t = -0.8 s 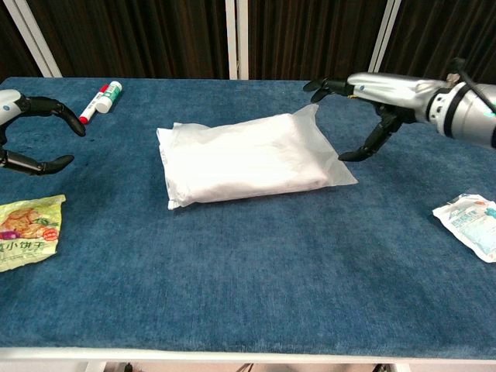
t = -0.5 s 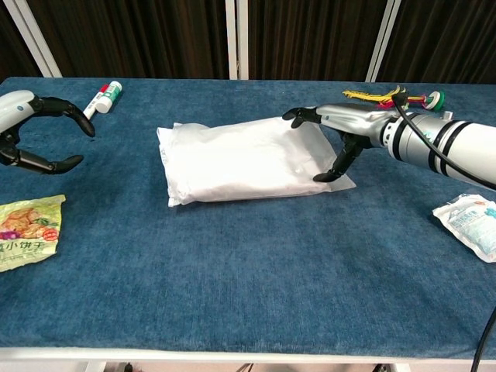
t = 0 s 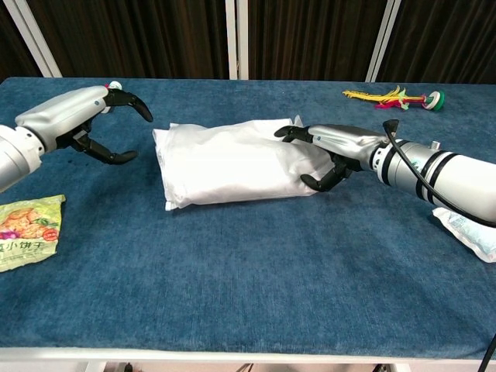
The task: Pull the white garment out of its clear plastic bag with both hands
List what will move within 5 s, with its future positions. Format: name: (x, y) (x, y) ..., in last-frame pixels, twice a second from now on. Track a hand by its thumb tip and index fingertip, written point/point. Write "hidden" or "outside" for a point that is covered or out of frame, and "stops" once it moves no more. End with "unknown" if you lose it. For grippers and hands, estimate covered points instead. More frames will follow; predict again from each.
white garment: (236, 163) (232, 164) (230, 165) (228, 165) (230, 164) (232, 164) (233, 164) (231, 164) (216, 146) (198, 139) (183, 139)
clear plastic bag: (243, 162) (239, 163) (237, 164) (235, 164) (241, 163) (245, 161) (246, 161) (244, 162) (294, 143) (362, 134) (391, 150)
left robot hand: (136, 153)/(151, 120) (147, 156)/(160, 131) (150, 150)/(160, 135) (149, 147)/(159, 137) (150, 149)/(157, 139) (151, 150)/(157, 139) (151, 150)/(157, 139) (145, 150)/(150, 140) (126, 141)/(130, 132) (101, 133)/(106, 124) (67, 125)/(73, 115)
right robot hand: (301, 177)/(275, 135) (298, 177)/(271, 135) (294, 178)/(267, 136) (290, 178)/(264, 135) (296, 173)/(276, 138) (324, 139)/(303, 107) (324, 119)/(301, 95) (311, 129)/(291, 111) (365, 109)/(353, 92) (436, 94)/(431, 78) (465, 118)/(453, 104)

